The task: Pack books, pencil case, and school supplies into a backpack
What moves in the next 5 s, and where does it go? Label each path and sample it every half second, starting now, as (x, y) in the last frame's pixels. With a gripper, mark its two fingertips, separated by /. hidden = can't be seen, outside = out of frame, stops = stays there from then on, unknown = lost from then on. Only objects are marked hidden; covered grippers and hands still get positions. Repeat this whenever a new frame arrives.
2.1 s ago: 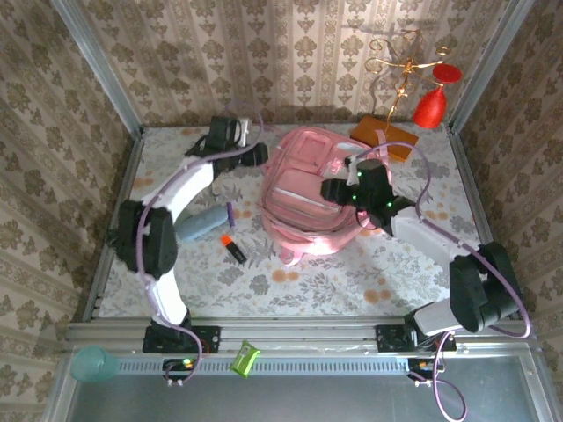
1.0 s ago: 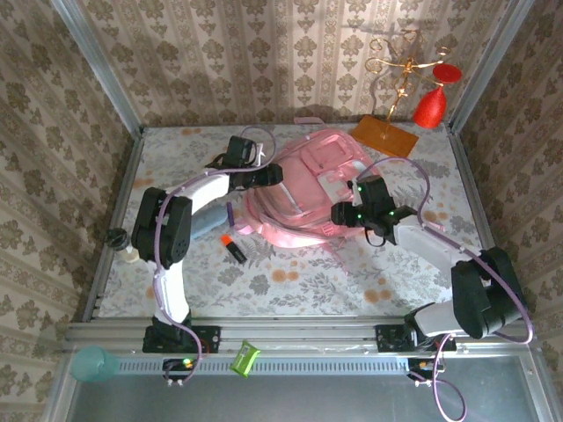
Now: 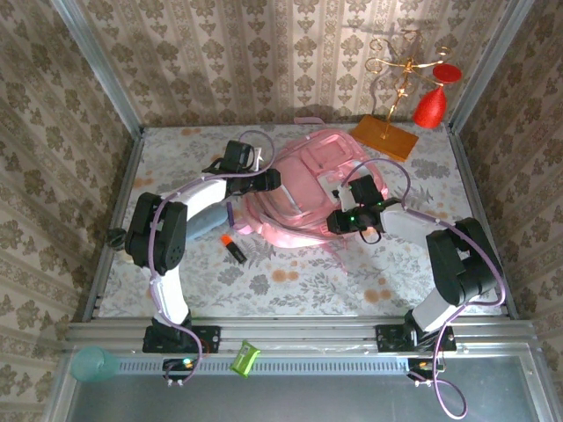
pink backpack: (311, 189) (312, 189) (323, 195) (328, 196) (330, 196) (330, 193) (336, 191) (343, 192) (340, 196) (335, 200) (334, 197)
left gripper: (281, 184)/(279, 177) (280, 202)/(279, 195) (289, 210)/(288, 203) (293, 212)/(291, 206) (293, 212)/(291, 206) (290, 199)/(289, 192) (292, 180)/(291, 173) (296, 177)/(296, 170) (295, 183)/(293, 177) (291, 192)/(289, 186) (294, 209)/(293, 202)
right gripper: (328, 222)/(330, 229) (337, 217)/(339, 224) (333, 223)/(336, 230) (320, 228)/(323, 234) (307, 231)/(309, 237) (316, 227)/(319, 233) (326, 227)/(329, 233) (330, 229)/(333, 235) (320, 231)/(323, 237) (307, 233)/(310, 239) (309, 222)/(311, 228)

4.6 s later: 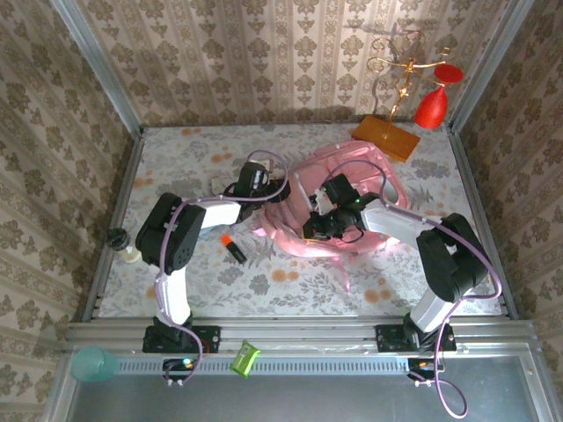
pink backpack: (333, 200) (334, 196) stops
left gripper: (290, 194)/(288, 188) (295, 213)/(295, 206) (300, 231)/(302, 224) (305, 237)/(308, 231) (312, 236)/(313, 230) (318, 233)/(318, 227) (317, 234)/(318, 228) (314, 235)/(316, 229) (314, 235)/(316, 229) (308, 233)/(310, 227) (299, 230)/(301, 224)
right gripper: (304, 234)/(307, 239) (310, 218)/(311, 225) (316, 203)/(316, 211) (324, 197)/(323, 204) (334, 196)/(332, 203) (339, 198)/(337, 204) (340, 200)/(338, 207) (340, 200)/(338, 207) (340, 200)/(338, 207) (338, 203)/(334, 212) (335, 208)/(327, 221)

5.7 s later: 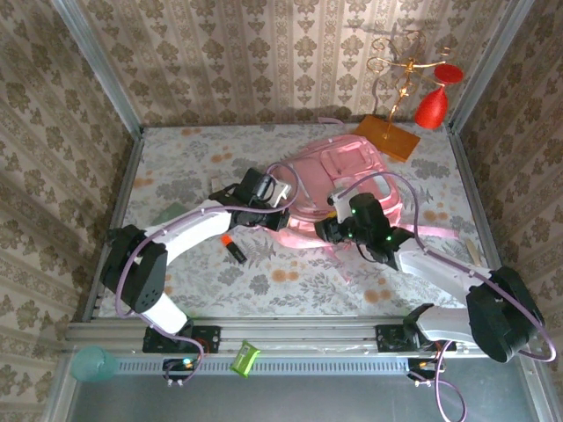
pink backpack: (333, 193) (329, 195) (329, 195) (329, 197) (329, 203) (327, 205) (322, 203) stops
left gripper: (285, 225)/(288, 220) (286, 227)/(288, 223) (285, 226)/(288, 222) (282, 222)/(285, 217) (274, 213)/(277, 208) (268, 210)/(270, 207) (269, 217)/(271, 213) (268, 214)/(270, 210) (268, 211)/(269, 207) (266, 208)/(267, 204) (262, 205)/(263, 202)
right gripper: (331, 215)/(318, 233) (308, 220)/(304, 234) (300, 224)/(302, 231) (311, 220)/(313, 225) (331, 210)/(333, 215) (347, 202)/(348, 207) (324, 221)/(325, 226) (336, 213)/(337, 218) (350, 203)/(351, 209) (345, 206)/(346, 211) (326, 217)/(327, 222)

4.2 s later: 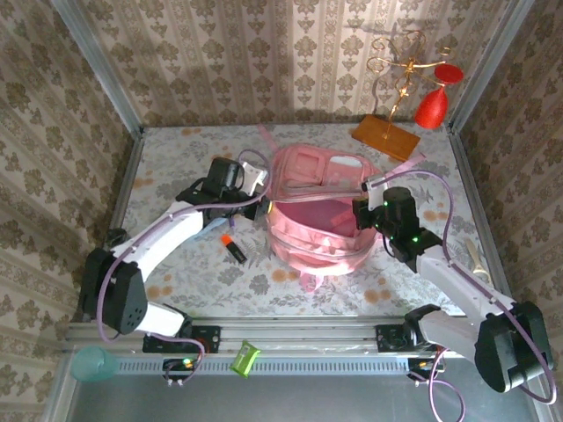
left gripper: (267, 209)/(269, 206) (264, 207)/(266, 203) (261, 204)/(262, 201) (263, 207)/(264, 203) (275, 204)/(275, 201) (277, 197)/(277, 194) (261, 201)/(260, 196) (238, 215)/(237, 206) (233, 218)/(233, 208) (224, 222)/(220, 209) (217, 226)/(195, 207)
right gripper: (356, 200)/(357, 205) (337, 210)/(338, 216) (318, 221)/(320, 226) (289, 215)/(292, 220) (314, 212)/(315, 217) (322, 210)/(324, 215) (320, 202)/(322, 207) (311, 192)/(314, 197) (306, 194)/(309, 198) (306, 191)/(309, 195) (311, 184)/(313, 188)

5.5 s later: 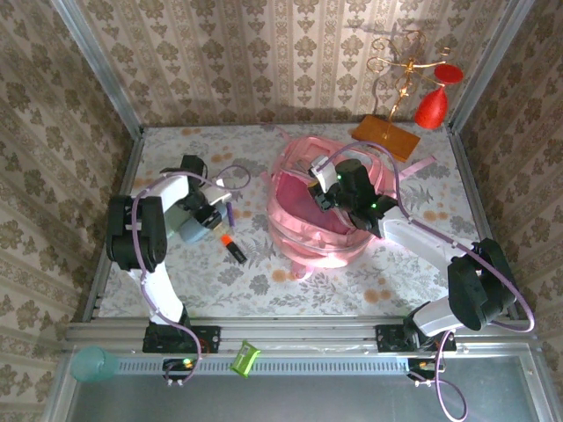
blue-gray pencil case: (202, 222) (228, 175) (289, 186) (299, 193) stops
small green notebook: (172, 220) (172, 220) (172, 220) (172, 220) (172, 220) (172, 220) (172, 220) (190, 225) (199, 228) (200, 228) (214, 217)
left gripper: (217, 228)/(197, 211) (239, 177)/(219, 177) (293, 173)/(281, 189) (305, 181)/(292, 193) (249, 187)/(244, 183) (200, 207)/(172, 204) (189, 214)/(153, 215) (205, 217)/(170, 220) (207, 215)/(172, 216) (202, 220)/(181, 222) (210, 214)/(200, 213)
right gripper: (311, 184)/(313, 188) (311, 178)/(312, 182) (305, 163)/(307, 168) (305, 161)/(307, 166) (307, 170)/(308, 175) (306, 176)/(308, 181) stops

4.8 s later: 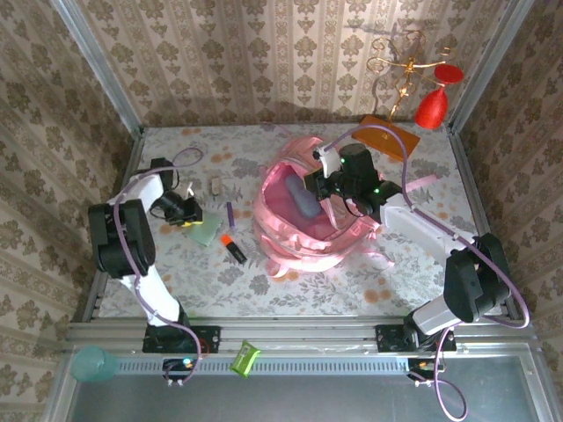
pink backpack: (317, 207) (317, 207) (317, 206) (318, 204) (321, 206) (326, 212) (328, 215) (324, 212) (322, 207) (321, 202) (320, 196)
small green notebook: (202, 228) (233, 201) (282, 191) (315, 189) hidden hidden hidden hidden hidden hidden hidden
left gripper: (199, 222)/(186, 224) (227, 201)/(221, 197) (277, 191)/(274, 186) (313, 188)/(308, 181) (307, 192)/(302, 184) (286, 202)/(284, 194) (283, 218)/(283, 211) (299, 236)/(300, 231) (298, 233)/(299, 227) (286, 214)/(286, 206) (274, 220)/(273, 211)
right gripper: (306, 177)/(308, 182) (307, 174)/(309, 179) (307, 167)/(309, 172) (309, 161)/(310, 166) (319, 171)/(320, 177) (334, 191)/(334, 199) (342, 191)/(341, 200) (337, 165)/(335, 173) (333, 164)/(333, 172) (340, 194)/(339, 202) (325, 216)/(325, 224)

